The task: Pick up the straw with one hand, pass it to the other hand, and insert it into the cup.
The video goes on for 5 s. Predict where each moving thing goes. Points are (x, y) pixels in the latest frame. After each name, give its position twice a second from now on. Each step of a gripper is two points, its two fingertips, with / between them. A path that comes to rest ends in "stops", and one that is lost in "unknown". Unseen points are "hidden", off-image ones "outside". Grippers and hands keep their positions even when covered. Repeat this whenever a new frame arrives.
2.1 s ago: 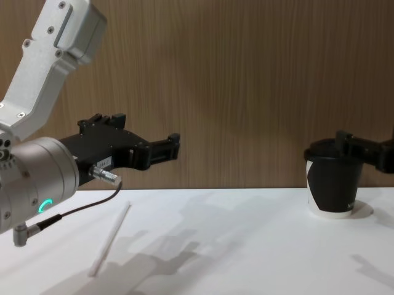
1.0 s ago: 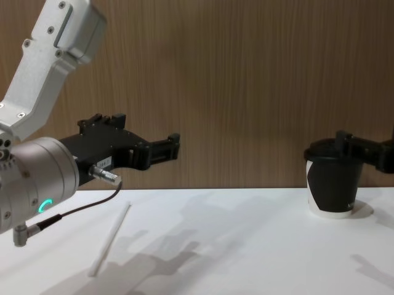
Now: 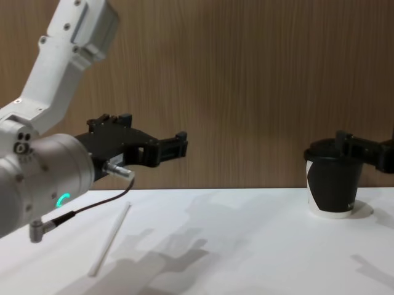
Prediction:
left gripper: (128, 121)/(183, 141) (118, 126)/(176, 140) (97, 141)/(156, 152) (77, 165)/(136, 171) (72, 193)/(132, 197) (70, 212)/(129, 215) (70, 214)/(130, 219) (75, 222)/(136, 226) (80, 230)/(141, 234) (83, 235)/(145, 238) (85, 235)/(147, 239)

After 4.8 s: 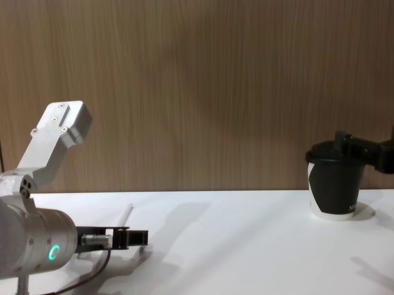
left gripper: (84, 235)/(145, 238) (87, 235)/(148, 239) (89, 236)/(146, 239) (91, 236)/(144, 239) (94, 236)/(142, 239) (96, 237)/(140, 239) (99, 237)/(137, 239) (102, 237)/(134, 239) (105, 237)/(131, 239) (109, 237)/(127, 239) (114, 238)/(124, 239)

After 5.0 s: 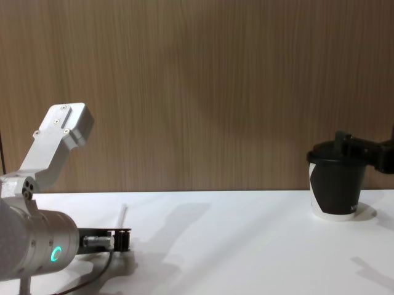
white straw: (115, 239) (117, 239) (119, 238) (119, 237) (127, 217) (143, 177) (175, 131) (207, 97) (226, 79) (233, 73) (236, 71)
left gripper: (114, 238)/(124, 239) (116, 238)/(122, 239) (117, 238)/(122, 239) (116, 239)/(121, 240) (121, 219)/(127, 220) (136, 178)/(142, 180) (165, 134)/(170, 136) (195, 102)/(200, 103) (213, 85)/(218, 87) (220, 78)/(225, 81) (222, 76)/(227, 79)
right gripper: (337, 141)/(393, 132) (338, 141)/(393, 132) (339, 141)/(393, 132) (339, 141)/(393, 132) (339, 141)/(393, 132) (339, 141)/(393, 132) (339, 141)/(393, 132) (339, 141)/(393, 132) (339, 141)/(393, 132) (338, 129)/(393, 124) (331, 86)/(383, 93)

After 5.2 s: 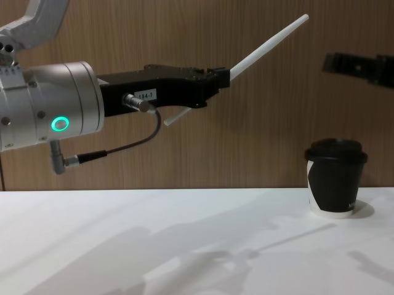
right gripper: (326, 63)/(377, 76) (311, 20)/(352, 54) (296, 2)/(329, 38) (283, 4)/(314, 47) (270, 10)/(301, 60) (257, 18)/(288, 66) (254, 23)/(283, 66) (259, 33)/(277, 58) (266, 42)/(272, 50) (268, 45)/(272, 50) (268, 45)/(272, 50)

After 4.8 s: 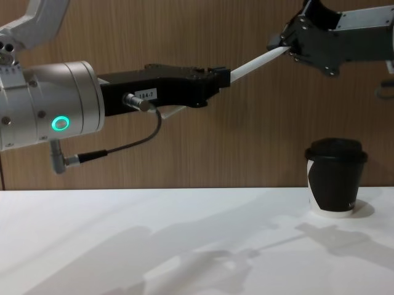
white straw: (236, 74) (236, 74) (245, 83) (256, 89) (276, 84) (302, 70) (326, 56) (347, 42) (354, 44) (355, 49) (354, 55)
left gripper: (223, 76)/(228, 78) (223, 76)/(228, 78) (216, 73)/(240, 80) (209, 71)/(250, 82) (205, 71)/(254, 83) stops
right gripper: (268, 45)/(272, 50) (268, 45)/(272, 50) (271, 43)/(274, 48) (275, 38)/(278, 43) (285, 26)/(289, 29) (303, 11)/(307, 13) (323, 3)/(327, 4) (342, 0)/(347, 0) (350, 0)/(355, 0) (351, 2)/(356, 2) (349, 4)/(354, 4)

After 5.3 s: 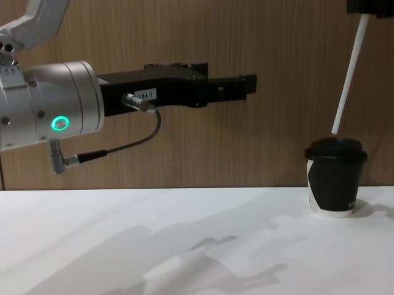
white straw: (353, 59) (351, 64) (349, 69) (348, 81) (347, 107) (329, 151) stops
left gripper: (204, 71)/(254, 83) (204, 71)/(254, 83) (204, 71)/(254, 83) (204, 71)/(254, 83) (204, 71)/(254, 83) (204, 71)/(254, 83) (210, 58)/(261, 70) (215, 45)/(267, 57) (212, 30)/(266, 43) (204, 15)/(260, 29) (197, 2)/(255, 17)
right gripper: (348, 5)/(353, 6) (346, 11)/(351, 12) (344, 17)/(348, 18) (341, 24)/(347, 24) (337, 29)/(352, 27) (327, 32)/(363, 25) (329, 36)/(364, 27) (332, 40)/(366, 29) (337, 40)/(371, 27) (343, 38)/(377, 22) (348, 36)/(382, 17)

